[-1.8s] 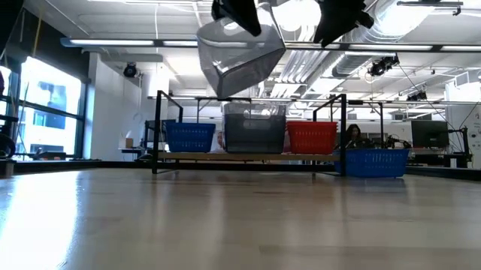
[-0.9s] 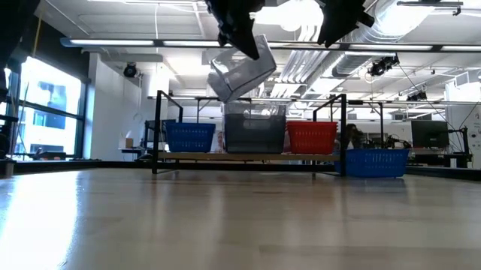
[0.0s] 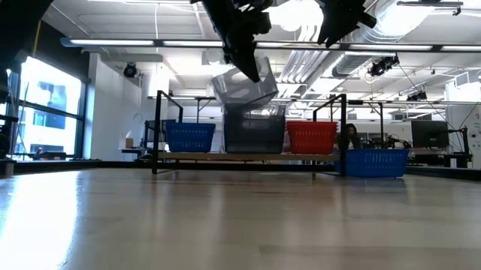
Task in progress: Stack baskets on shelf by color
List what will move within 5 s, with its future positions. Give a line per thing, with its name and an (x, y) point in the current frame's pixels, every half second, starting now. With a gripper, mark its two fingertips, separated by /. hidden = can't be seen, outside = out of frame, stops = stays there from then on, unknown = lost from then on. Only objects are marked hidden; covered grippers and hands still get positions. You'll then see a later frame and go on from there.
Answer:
clear plastic bin: (245, 85) (243, 88) (243, 101) (243, 113) (243, 119) stops
dark gray translucent bin: (254, 129) (249, 129) (246, 129) stops
robot's left gripper: (257, 73)/(257, 73) (253, 77)/(253, 77) (251, 89)/(251, 89) (256, 87)/(257, 87) (260, 76)/(262, 75) (247, 50)/(249, 47) (237, 50)/(238, 45) (236, 40)/(238, 34) (236, 42)/(238, 37) (218, 58)/(220, 53) (197, 69)/(199, 65)
robot's right gripper: (319, 44)/(325, 46) (319, 44)/(325, 46) (319, 44)/(325, 46) (319, 44)/(325, 47) (321, 46)/(327, 48) (333, 52)/(338, 55) (370, 65)/(373, 66) (384, 103)/(391, 104) (386, 131)/(395, 132) (388, 141)/(398, 143) (388, 157)/(398, 157)

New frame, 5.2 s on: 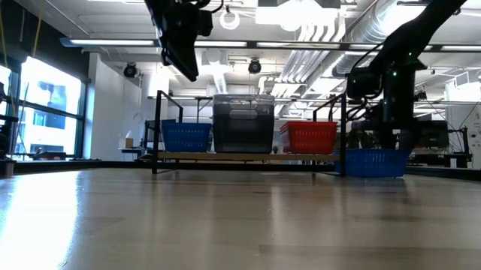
blue plastic basket: (371, 163) (374, 158) (389, 130) (397, 115) (382, 107) (332, 94) (281, 81) (250, 67) (238, 55) (231, 50) (227, 51)
robot's left gripper: (195, 72)/(196, 68) (197, 71)/(198, 67) (206, 62)/(206, 57) (205, 45)/(205, 37) (207, 18)/(207, 5) (217, 0)/outside (218, 3)/outside (219, 7)/outside (223, 19)/(222, 11) (225, 33)/(225, 28) (220, 36)/(220, 36)
robot's right gripper: (389, 164)/(398, 164) (396, 157)/(397, 157) (412, 130)/(412, 130) (425, 121)/(425, 121) (408, 117)/(408, 117) (349, 100)/(349, 100) (300, 83)/(300, 83) (275, 84)/(275, 84) (261, 64)/(261, 64) (248, 54)/(248, 54) (248, 54)/(248, 54)

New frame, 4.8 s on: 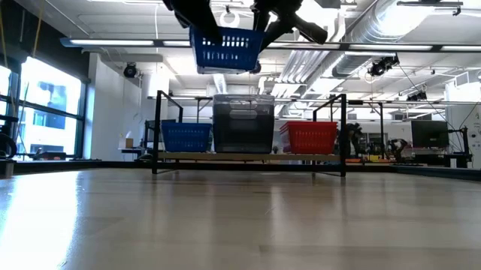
clear plastic bin: (243, 119) (243, 119) (243, 119) (243, 119) (243, 119) (246, 119) (253, 119) stops
blue plastic basket: (227, 49) (226, 53) (214, 67) (208, 49) (194, 70) (195, 94) (200, 102) (197, 105) (195, 111) (192, 122) (188, 134)
dark gray translucent bin: (243, 129) (243, 129) (243, 129) (243, 129) (243, 129) (245, 129) (253, 129) stops
robot's left gripper: (220, 37)/(220, 35) (219, 36)/(219, 36) (204, 44)/(204, 44) (200, 29)/(200, 29) (187, 53)/(187, 53) (188, 76)/(188, 76) (192, 85)/(192, 85) (187, 88)/(187, 88) (188, 94)/(188, 94) (188, 99)/(188, 99) (189, 100)/(188, 99)
robot's right gripper: (248, 54)/(248, 54) (247, 53)/(250, 55) (249, 38)/(259, 45) (278, 10)/(285, 16) outside outside/(317, 1) stops

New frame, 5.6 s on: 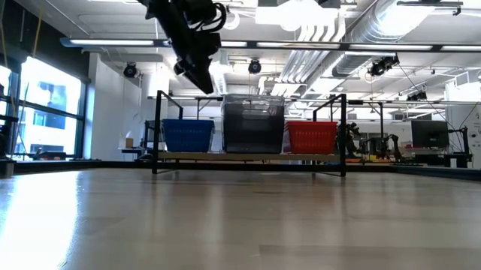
robot's left gripper: (208, 85)/(211, 85) (207, 92)/(213, 91) (210, 97)/(215, 96) (208, 98)/(212, 97) (214, 106)/(215, 106) (221, 103)/(221, 103) (225, 106)/(225, 106) (238, 71)/(238, 71) (218, 81)/(218, 81) (220, 59)/(220, 59) (191, 28)/(192, 28)
robot's right gripper: outside/(317, 2) outside/(317, 2) outside/(317, 2) outside/(317, 2) outside/(317, 2) outside/(317, 2) outside/(317, 2) outside/(317, 2) outside/(315, 2) (315, 8)/(320, 12) (314, 46)/(320, 48)

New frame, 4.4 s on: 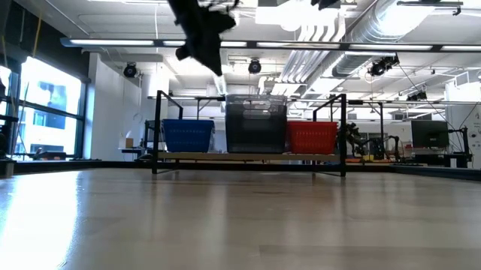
robot's left gripper: (219, 71)/(219, 71) (198, 34)/(198, 34) (159, 12)/(159, 12) (121, 21)/(121, 21) (106, 20)/(106, 20) (101, 36)/(101, 36) (103, 43)/(103, 43) stops
robot's right gripper: (312, 4)/(317, 8) (316, 39)/(322, 42) (295, 50)/(300, 55) (285, 29)/(289, 35) (288, 24)/(292, 30) outside/(321, 4) (348, 3)/(350, 9) (377, 18)/(373, 27) (382, 62)/(378, 70) (380, 67)/(376, 74) (379, 70)/(376, 77)

